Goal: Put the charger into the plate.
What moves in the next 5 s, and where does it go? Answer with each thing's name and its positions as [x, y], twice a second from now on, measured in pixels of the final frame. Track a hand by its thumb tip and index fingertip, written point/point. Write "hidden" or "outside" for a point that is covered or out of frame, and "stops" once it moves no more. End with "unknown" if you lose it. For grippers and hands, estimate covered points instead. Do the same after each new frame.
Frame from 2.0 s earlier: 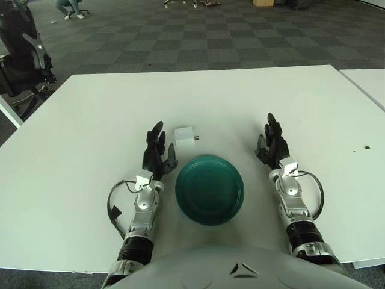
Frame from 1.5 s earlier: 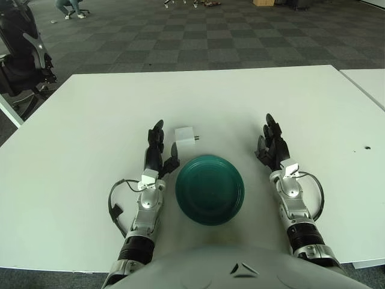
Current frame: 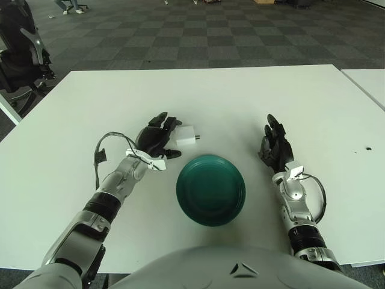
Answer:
left robot hand: [180, 154]/[167, 113] [181, 154]/[170, 114] [183, 148]/[172, 109] [187, 143]/[172, 103] [190, 140]/[172, 103] [193, 142]/[184, 112] [192, 141]/[187, 114] [189, 140]/[183, 113] [185, 139]/[180, 113] [183, 138]/[180, 115] [182, 137]/[181, 117]

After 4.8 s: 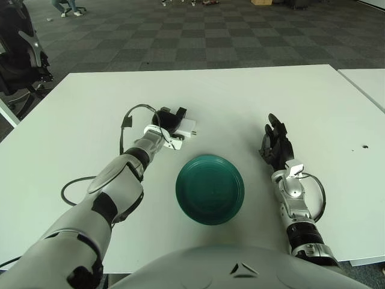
white charger: [186, 128] [186, 129] [188, 132] [188, 126] [190, 122] [194, 122] [203, 138] [209, 156] [214, 174] [214, 176] [215, 181]
left robot hand: [182, 137]/[180, 117] [181, 137]/[185, 118] [181, 139]/[188, 121] [181, 136]/[190, 115] [184, 133]/[194, 110] [189, 134]/[199, 110] [197, 152]/[211, 127] [199, 169]/[220, 145] [200, 184]/[227, 163] [203, 188]/[224, 164] [205, 190]/[226, 160]

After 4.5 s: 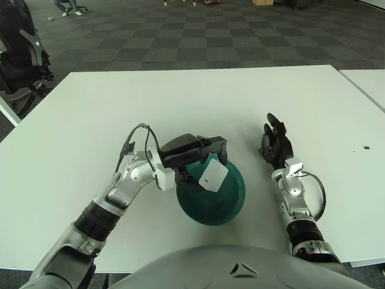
white charger: [214, 176] [215, 181] [216, 175] [217, 170] stops
left robot hand: [203, 188]/[224, 164] [205, 190]/[226, 160] [205, 189]/[229, 154] [205, 186]/[231, 146] [205, 179]/[229, 133] [185, 170]/[194, 128] [166, 160]/[159, 124] [153, 158]/[138, 126] [155, 164]/[142, 135] [160, 167]/[147, 138] [167, 163]/[152, 134]
right robot hand: [265, 133]/[268, 113] [265, 134]/[268, 114] [264, 134]/[267, 114] [264, 134]/[266, 114] [263, 134]/[266, 114] [263, 135]/[266, 114] [263, 135]/[265, 115] [264, 139]/[265, 116] [268, 149]/[268, 121] [269, 156]/[268, 128] [268, 152]/[266, 128]

